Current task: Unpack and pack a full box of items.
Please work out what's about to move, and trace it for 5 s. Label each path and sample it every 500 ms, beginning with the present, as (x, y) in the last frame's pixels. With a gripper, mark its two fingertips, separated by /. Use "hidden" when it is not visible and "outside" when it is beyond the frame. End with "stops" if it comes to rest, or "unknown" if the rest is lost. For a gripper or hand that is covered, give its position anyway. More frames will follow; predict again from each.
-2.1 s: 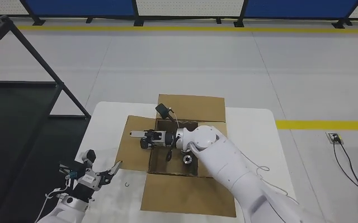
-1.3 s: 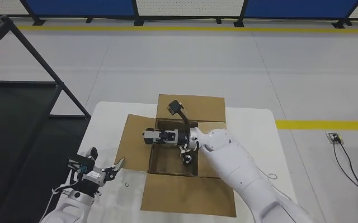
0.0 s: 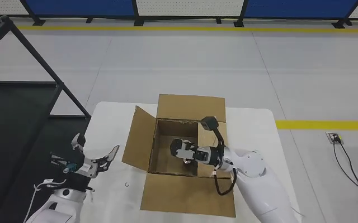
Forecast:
robot's left gripper: (78, 134)/(121, 148) (119, 129)/(156, 155) (163, 134)/(190, 161) (161, 136)/(187, 159) (166, 141)/(188, 156) (176, 141)/(196, 153) (181, 141)/(201, 151) (193, 142)/(211, 146) (201, 141)/(217, 145) (205, 138)/(222, 147) (222, 137)/(245, 153)
robot's right gripper: (178, 154)/(171, 145) (206, 152)/(197, 143) (231, 155)/(218, 147) (234, 155)/(219, 147) (238, 155)/(222, 148) (239, 154)/(223, 149) (243, 152)/(224, 147) (258, 164)/(233, 155) (254, 165)/(229, 156) (248, 173)/(224, 161) (254, 199)/(223, 178)

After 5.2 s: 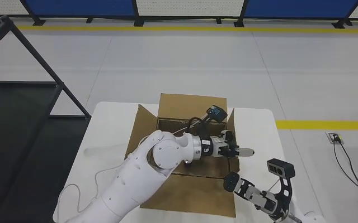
robot's left gripper: (230, 137)/(255, 154) (234, 135)/(259, 150) (212, 131)/(235, 151) (176, 137)/(196, 162) (167, 151)/(186, 181) (154, 155)/(173, 183) (149, 155)/(167, 184) (147, 154)/(164, 181) (132, 155)/(148, 184) (114, 165)/(127, 197) (95, 158)/(99, 186)
robot's right gripper: (254, 200)/(224, 177) (254, 195)/(231, 171) (261, 172)/(243, 159) (260, 164)/(248, 158) (254, 147)/(248, 148) (245, 137)/(246, 147) (234, 145)/(238, 154) (231, 147)/(234, 154) (221, 138)/(219, 141) (200, 140)/(203, 140) (178, 146)/(199, 139)

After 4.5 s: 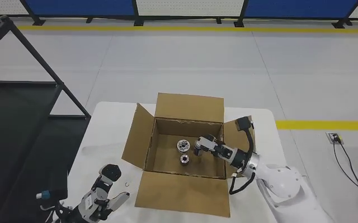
purple spray can: (199, 147) (199, 147) (199, 147) (199, 147) (199, 147) (199, 143) (218, 134) (249, 133) (274, 140) (276, 148) (276, 151)
robot's left gripper: (114, 165)/(127, 197) (95, 158)/(99, 186) (69, 160)/(62, 188) (73, 161)/(65, 190) stops
robot's right gripper: (200, 140)/(203, 140) (178, 146)/(199, 139) (184, 146)/(211, 137) (184, 148)/(212, 139) (188, 148)/(207, 142) (191, 143)/(200, 140) (204, 131)/(214, 130) (259, 125)/(268, 129) (275, 135)/(283, 141) (274, 143)/(283, 148) (274, 146)/(283, 151)

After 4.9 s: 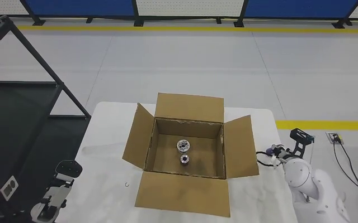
large perforated metal cylinder: (183, 147) (183, 147) (183, 147) (183, 147) (183, 147) (183, 147) (183, 147) (183, 145) (182, 142) (189, 139) (223, 135)
robot's left gripper: (73, 161)/(65, 190) (73, 161)/(65, 190) (73, 161)/(65, 190) (73, 161)/(65, 190) (67, 164)/(60, 191) (62, 166)/(53, 194) stops
robot's right gripper: (274, 145)/(283, 151) (273, 147)/(283, 152) (267, 146)/(286, 155) (276, 121)/(301, 141) (205, 138)/(235, 130) (162, 150)/(192, 138) (168, 147)/(197, 138) (171, 148)/(196, 141) (176, 141)/(188, 138) (178, 145)/(191, 140) (215, 126)/(228, 126)

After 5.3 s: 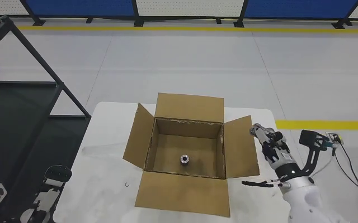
large perforated metal cylinder: (260, 132) (267, 151) (275, 171) (276, 174) (275, 174) (274, 175) (275, 175) (275, 175) hidden (275, 175) (275, 175)
robot's right gripper: (258, 129)/(270, 133) (280, 153)/(291, 160) (273, 168)/(285, 176) (272, 169)/(285, 177) (271, 170)/(284, 177) (266, 167)/(287, 179) (280, 151)/(310, 174) (252, 131)/(279, 136) (174, 145)/(207, 130) (171, 156)/(200, 145) (171, 163)/(200, 151)

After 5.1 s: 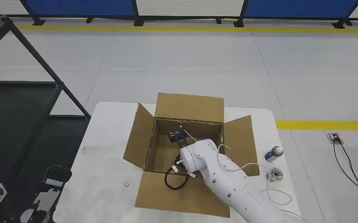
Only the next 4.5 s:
small metal cylinder: hidden hidden (184, 148) (224, 135) (261, 128) (269, 152) (268, 163) (264, 175) (261, 185) (262, 187)
robot's right gripper: (171, 163)/(199, 152) (180, 159)/(188, 156) (181, 146)/(187, 144) (213, 120)/(220, 120) (261, 124)/(267, 126) (269, 148)/(276, 150) (268, 159)/(274, 162) (262, 172)/(269, 172) (258, 184)/(265, 184) (259, 183)/(266, 183)

